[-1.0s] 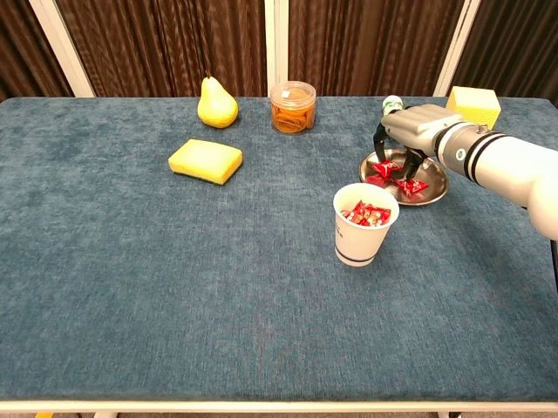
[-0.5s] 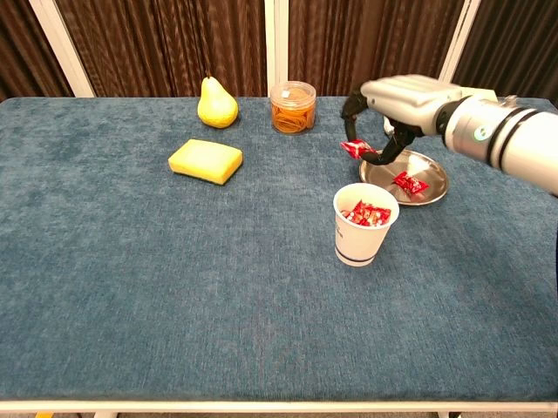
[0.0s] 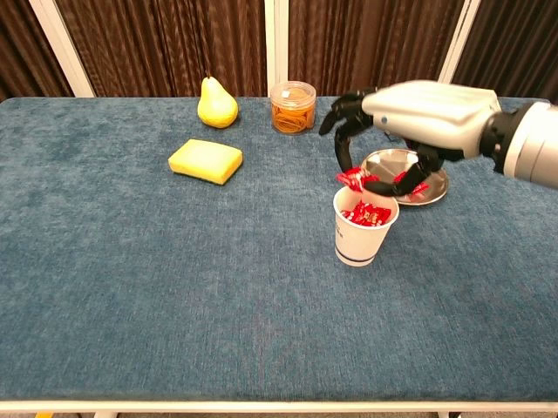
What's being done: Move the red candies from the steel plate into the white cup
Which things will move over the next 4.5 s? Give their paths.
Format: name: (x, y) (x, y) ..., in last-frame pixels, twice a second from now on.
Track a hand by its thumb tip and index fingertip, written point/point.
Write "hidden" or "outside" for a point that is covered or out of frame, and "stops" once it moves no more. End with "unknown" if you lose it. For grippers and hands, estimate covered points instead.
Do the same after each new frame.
red wrapped candy: (357, 179) (359, 200) (360, 209) stops
red wrapped candy: (410, 184) (410, 184) (410, 184) (408, 184) (404, 185) (403, 186) (400, 183) (376, 161) (361, 183) (359, 195)
five-fingered robot hand: (366, 185)/(347, 172) (385, 167)/(354, 144) (426, 164)/(399, 143) (439, 187)/(418, 168) (419, 194)/(399, 176) (414, 193)/(397, 178) (410, 190)/(394, 174) (382, 167)/(371, 154) (370, 188)/(351, 174) (375, 199)/(343, 179)

